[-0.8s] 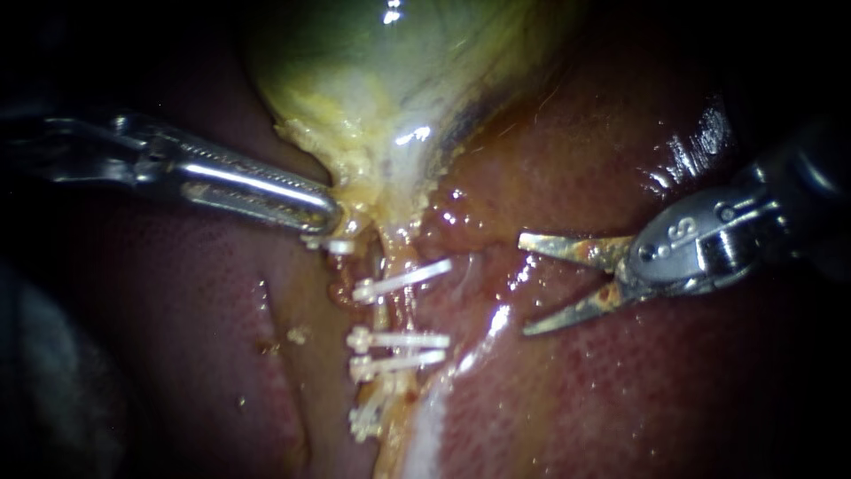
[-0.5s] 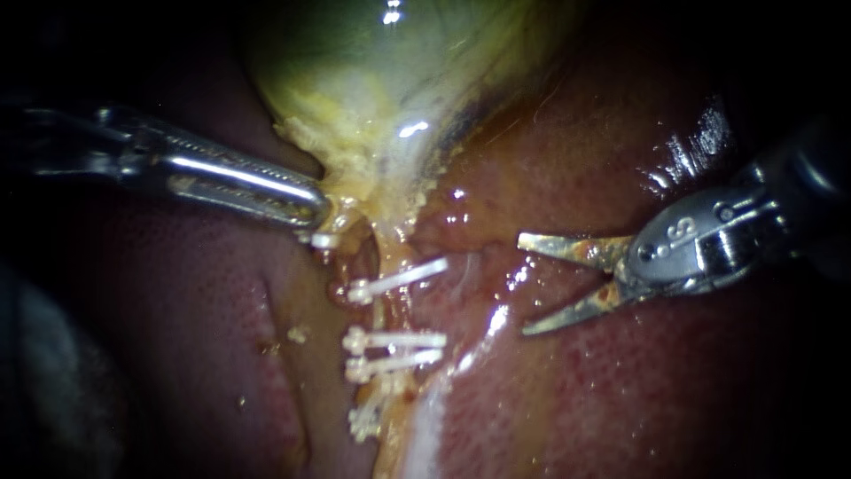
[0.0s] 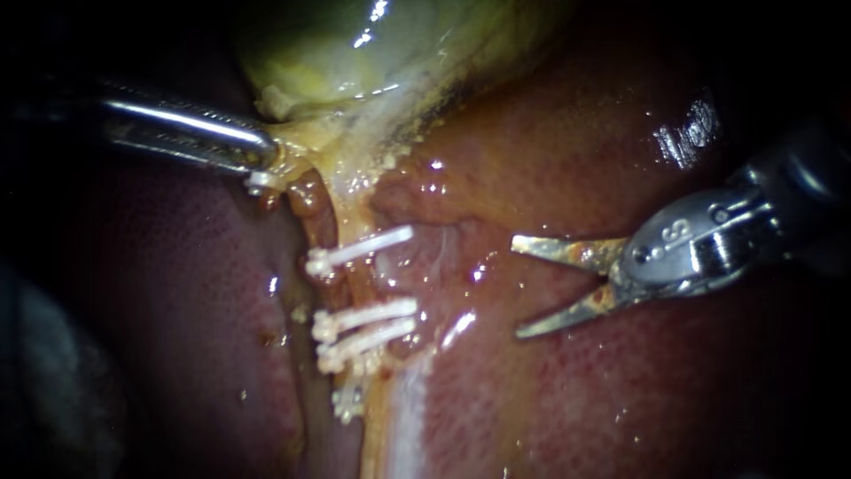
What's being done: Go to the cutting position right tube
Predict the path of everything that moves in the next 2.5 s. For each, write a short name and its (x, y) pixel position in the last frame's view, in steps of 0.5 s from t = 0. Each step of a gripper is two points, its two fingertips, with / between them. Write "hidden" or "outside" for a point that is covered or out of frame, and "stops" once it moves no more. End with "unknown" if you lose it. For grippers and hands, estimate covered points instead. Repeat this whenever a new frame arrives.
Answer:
pale duct with three white clips: (367, 306) (370, 310) (370, 311) (366, 312) (361, 311) (355, 320)
left gripper: (275, 149)/(266, 172) (282, 156)/(271, 178) (283, 158)/(272, 179) (285, 159)/(274, 181) stops
right gripper: (512, 243)/(516, 334) (435, 247)/(418, 330) (388, 262)/(363, 339) (352, 280)/(321, 342) (297, 262)/(280, 324) (257, 266)/(255, 335)

